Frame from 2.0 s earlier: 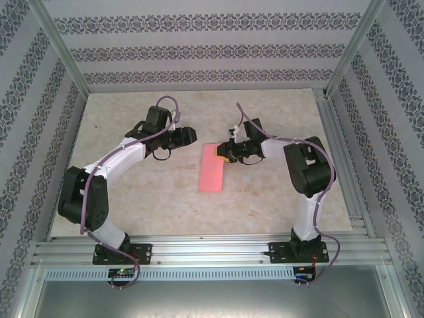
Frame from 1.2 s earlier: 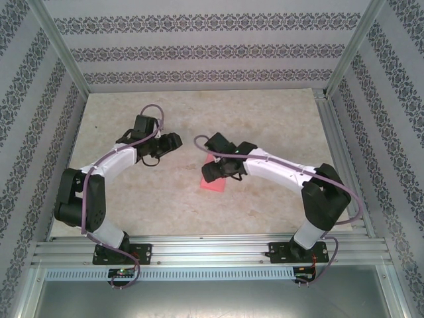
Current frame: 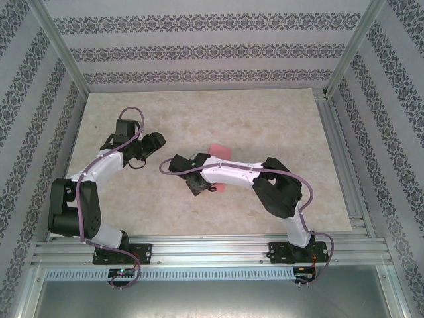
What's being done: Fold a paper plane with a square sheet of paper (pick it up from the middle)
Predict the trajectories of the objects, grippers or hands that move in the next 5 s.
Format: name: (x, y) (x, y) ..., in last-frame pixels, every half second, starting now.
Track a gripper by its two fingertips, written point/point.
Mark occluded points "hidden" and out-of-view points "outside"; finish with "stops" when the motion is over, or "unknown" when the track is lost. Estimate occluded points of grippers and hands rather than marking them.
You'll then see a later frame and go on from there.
robot's left gripper: (154, 150)/(163, 142) (153, 150)/(163, 142) (155, 150)/(165, 142) (160, 152)/(170, 144) (167, 151)/(176, 144) (173, 152)/(182, 145) (177, 151)/(186, 145) (177, 151)/(186, 145) (185, 154)/(194, 149) (192, 157)/(199, 153) (195, 159)/(202, 155)
robot's right gripper: (200, 187)/(215, 177) (206, 184)/(213, 180) (212, 179)/(214, 178) (211, 181)/(215, 179) (212, 177)/(216, 176) (213, 177)/(218, 176) (213, 178)/(219, 177) (216, 176)/(218, 176) (216, 177)/(218, 177) (215, 175)/(219, 175) (216, 171)/(221, 171)

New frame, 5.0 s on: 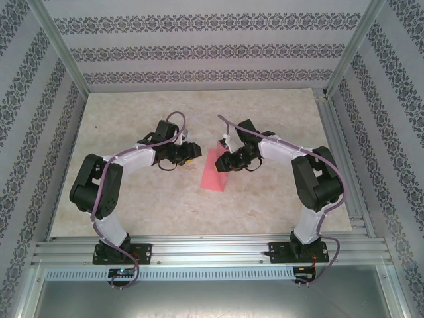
robot's left gripper: (195, 159)/(202, 155) (195, 157)/(202, 154) (199, 160)/(203, 157) (205, 162)/(208, 160) (206, 161)/(209, 158) (207, 159)/(210, 156) (208, 158)/(211, 155) (208, 157)/(211, 155) (208, 155)/(212, 152) (203, 155)/(209, 150) (210, 156)/(215, 153)
robot's right gripper: (216, 171)/(221, 171) (214, 174)/(223, 173) (213, 177)/(223, 173) (208, 180)/(219, 176) (206, 183)/(216, 178) (204, 188)/(219, 180) (201, 189)/(216, 180) (208, 184)/(213, 181) (215, 178)/(215, 178) (216, 173)/(216, 173) (221, 177)/(221, 177)

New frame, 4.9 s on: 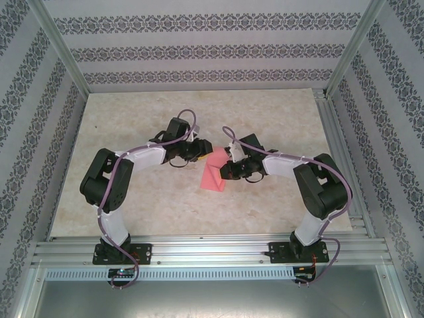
robot's left gripper: (208, 155)/(213, 151) (213, 163)/(218, 160) (214, 165)/(219, 162) (214, 168)/(219, 166) (216, 170)/(220, 168) (217, 169)/(220, 168) (217, 168)/(220, 167) (216, 169)/(219, 168) (216, 170)/(219, 168) (215, 174)/(218, 172) (214, 176)/(217, 174)

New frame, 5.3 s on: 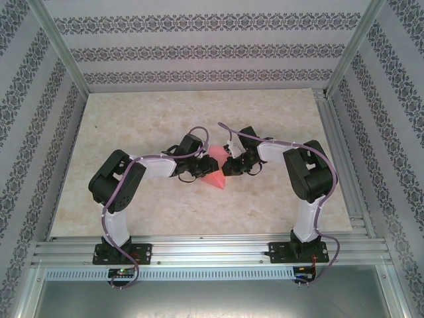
robot's left gripper: (215, 171)/(218, 170) (213, 173)/(216, 171) (213, 170)/(218, 168) (210, 169)/(215, 167) (208, 164)/(214, 162) (210, 159)/(216, 156) (211, 164)/(216, 162) (211, 162)/(217, 159) (216, 166)/(218, 165) (216, 173)/(217, 173) (215, 175)/(217, 174)

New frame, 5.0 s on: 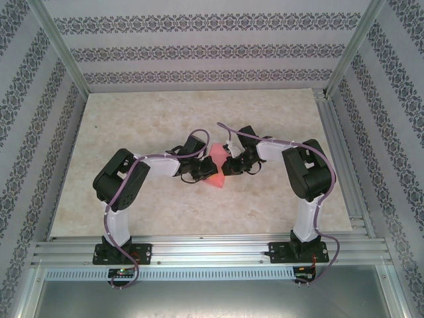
robot's left gripper: (216, 174)/(217, 174) (219, 178)/(220, 178) (218, 181)/(219, 181) (217, 182)/(219, 181) (221, 184)/(223, 183) (222, 186)/(225, 185) (220, 170)/(222, 169) (217, 181)/(218, 181) (218, 182)/(219, 182) (218, 181)/(221, 180) (221, 166)/(223, 165)
robot's right gripper: (222, 175)/(223, 175) (221, 172)/(221, 172) (220, 172)/(221, 172) (220, 173)/(221, 173) (220, 173)/(221, 173) (220, 172)/(221, 172) (220, 173)/(221, 173) (219, 172)/(221, 172) (219, 172)/(221, 172) (229, 156)/(233, 156) (229, 168)/(230, 168)

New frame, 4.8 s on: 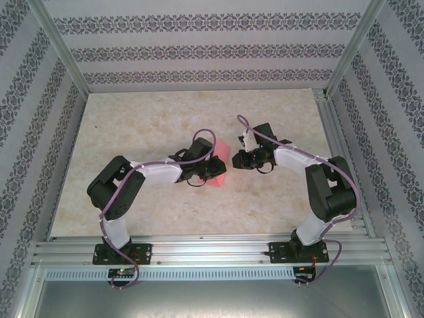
robot's left gripper: (222, 172)/(225, 171) (217, 168)/(220, 167) (216, 170)/(218, 169) (217, 170)/(219, 169) (216, 166)/(219, 163) (216, 171)/(218, 170) (216, 173)/(218, 172) (211, 164)/(213, 163) (205, 158)/(208, 157) (203, 148)/(208, 145) (201, 162)/(207, 158)
robot's right gripper: (232, 165)/(233, 165) (221, 174)/(222, 174) (215, 178)/(215, 178) (216, 183)/(217, 183) (216, 183)/(217, 183) (216, 183)/(217, 183) (216, 183)/(217, 183) (216, 183)/(217, 183) (216, 179)/(220, 180) (222, 167)/(230, 170) (221, 167)/(227, 169)

